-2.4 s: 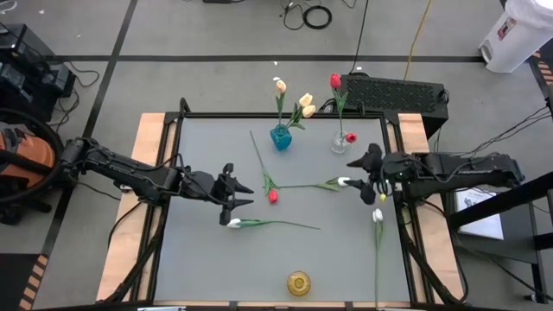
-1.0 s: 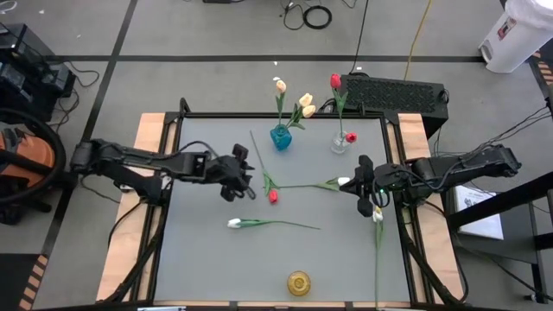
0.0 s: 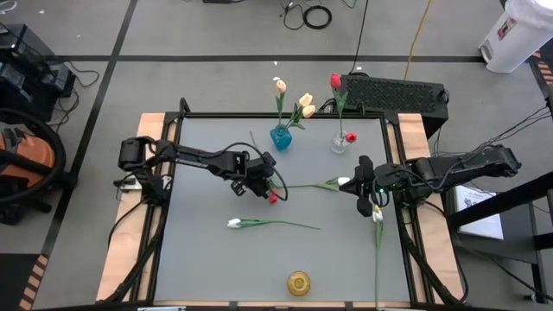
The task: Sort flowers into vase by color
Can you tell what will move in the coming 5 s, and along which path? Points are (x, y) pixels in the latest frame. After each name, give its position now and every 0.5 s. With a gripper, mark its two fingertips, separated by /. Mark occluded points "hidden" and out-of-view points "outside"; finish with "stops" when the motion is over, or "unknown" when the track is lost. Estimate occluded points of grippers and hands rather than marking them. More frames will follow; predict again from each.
red tulip: (265, 173) (265, 173) (265, 173) (266, 173) (266, 172) (264, 173) (263, 175) (262, 175) (262, 176) (269, 177) (278, 176)
robot's left gripper: (265, 173)/(259, 178) (269, 170)/(263, 174) (268, 172)/(263, 176) (269, 173)/(263, 178) (269, 174)/(265, 178) (267, 176)/(267, 176) (266, 178)/(266, 178) (265, 174)/(265, 174) (266, 177)/(266, 177) (266, 172)/(266, 172) (279, 173)/(279, 173)
robot's right gripper: (339, 190)/(339, 189) (338, 189)/(338, 188) (338, 189)/(338, 188) (338, 189)/(338, 188) (338, 189)/(338, 188) (338, 189)/(338, 188) (338, 189)/(338, 188) (338, 189)/(338, 188) (338, 189)/(338, 188) (330, 184)/(330, 183) (314, 185)/(314, 181)

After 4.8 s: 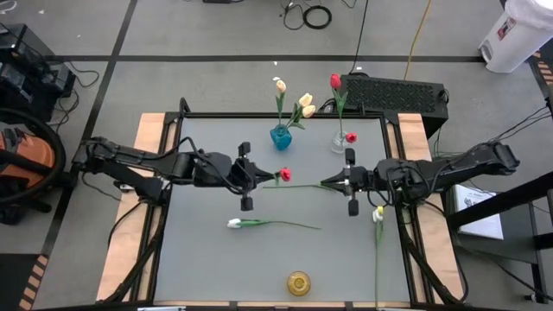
red tulip: (273, 177) (284, 175) (295, 177) (301, 177) (307, 178) (307, 178) (308, 179) (309, 177) (314, 173) (326, 168) (352, 155)
robot's left gripper: (275, 176)/(275, 176) (286, 174)/(286, 174) (298, 177)/(298, 177) (305, 180)/(305, 180) (309, 178)/(309, 178) (309, 178)/(309, 178) (308, 179)/(308, 179) (308, 178)/(308, 179) (308, 176)/(308, 181) (304, 176)/(304, 183) (279, 164)/(280, 171)
robot's right gripper: (321, 184)/(321, 183) (310, 184)/(310, 175) (311, 182)/(311, 170) (312, 182)/(312, 169) (312, 181)/(312, 169) (310, 181)/(310, 169) (308, 180)/(308, 169) (308, 175)/(308, 175) (307, 175)/(307, 175) (323, 167)/(323, 167) (351, 154)/(351, 154)

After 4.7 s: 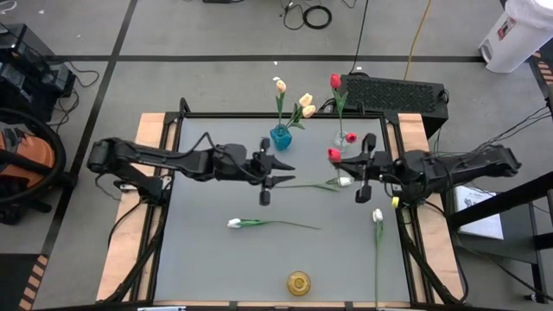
red tulip: (336, 164) (363, 149) (382, 129) (394, 113) (391, 102) (390, 89) (379, 86) (374, 87) (371, 92) (368, 97) (366, 96)
robot's left gripper: (295, 169)/(295, 177) (270, 160)/(271, 167) (247, 154)/(250, 160) (240, 158)/(243, 164) stops
robot's right gripper: (335, 162)/(335, 162) (361, 146)/(361, 146) (385, 124)/(385, 124) (397, 110)/(397, 110) (384, 102)/(384, 102) (390, 84)/(391, 84) (380, 78)/(380, 78) (374, 79)/(374, 79) (370, 89)/(370, 89) stops

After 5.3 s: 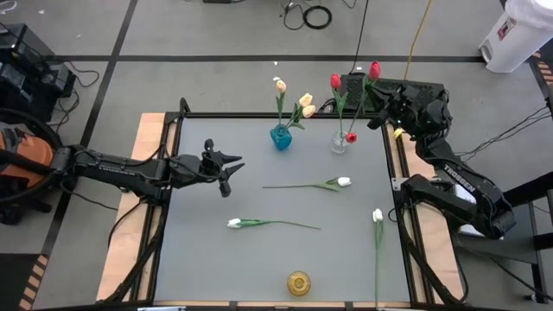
red tulip: (365, 93) (360, 94) (355, 95) (351, 96) (349, 97) (347, 99) (343, 104) (338, 112) stops
robot's left gripper: (242, 158)/(244, 164) (242, 158)/(244, 164) (242, 158)/(244, 164) (242, 158)/(244, 164) (242, 158)/(244, 164) (242, 158)/(245, 164) (242, 159)/(245, 164) (242, 159)/(245, 164) (242, 159)/(244, 164) (243, 163)/(245, 168) (249, 173)/(251, 178)
robot's right gripper: (366, 85)/(366, 85) (360, 84)/(360, 84) (355, 85)/(355, 85) (352, 88)/(352, 88) (350, 87)/(350, 87) (346, 89)/(346, 89) (344, 92)/(345, 91) (345, 94)/(348, 91) (359, 102)/(362, 97) (367, 117)/(370, 112) (376, 138)/(378, 133)

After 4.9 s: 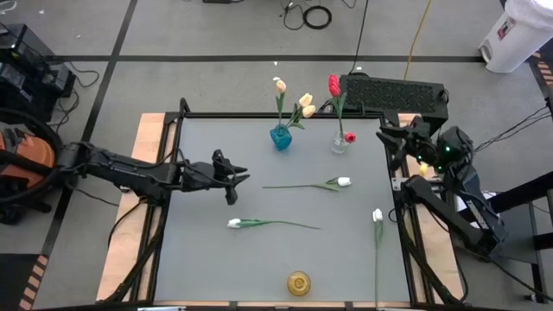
robot's left gripper: (247, 170)/(249, 176) (256, 181)/(258, 186) (260, 181)/(262, 186) (262, 171)/(264, 177) (261, 163)/(263, 168) (260, 159)/(263, 164) (260, 159)/(263, 164) (263, 169)/(265, 174) (265, 187)/(265, 193) (263, 191)/(264, 197) (263, 193)/(264, 199)
robot's right gripper: (375, 133)/(378, 128) (379, 153)/(379, 148) (377, 166)/(377, 160) (371, 168)/(370, 163) (359, 160)/(358, 155) (344, 174)/(342, 168) (337, 196)/(335, 190) (331, 219)/(331, 215) (332, 230)/(332, 226) (336, 244)/(338, 239) (360, 237)/(366, 234)

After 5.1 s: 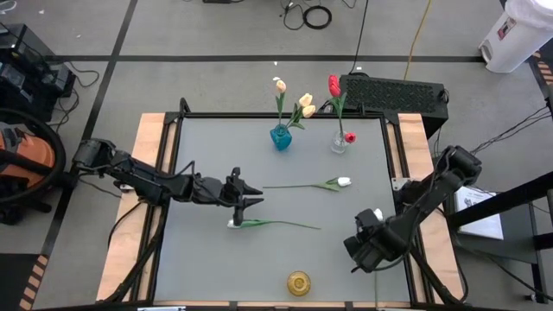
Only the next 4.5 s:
robot's left gripper: (263, 194)/(264, 200) (262, 203)/(262, 209) (260, 210)/(260, 216) stops
robot's right gripper: (365, 238)/(371, 235) (374, 243)/(380, 241) (375, 238)/(381, 236) (382, 228)/(388, 226) (376, 236)/(383, 234) (375, 238)/(382, 237) (378, 240)/(385, 239) (377, 242)/(383, 240) (376, 243)/(382, 242) (377, 244)/(378, 244)

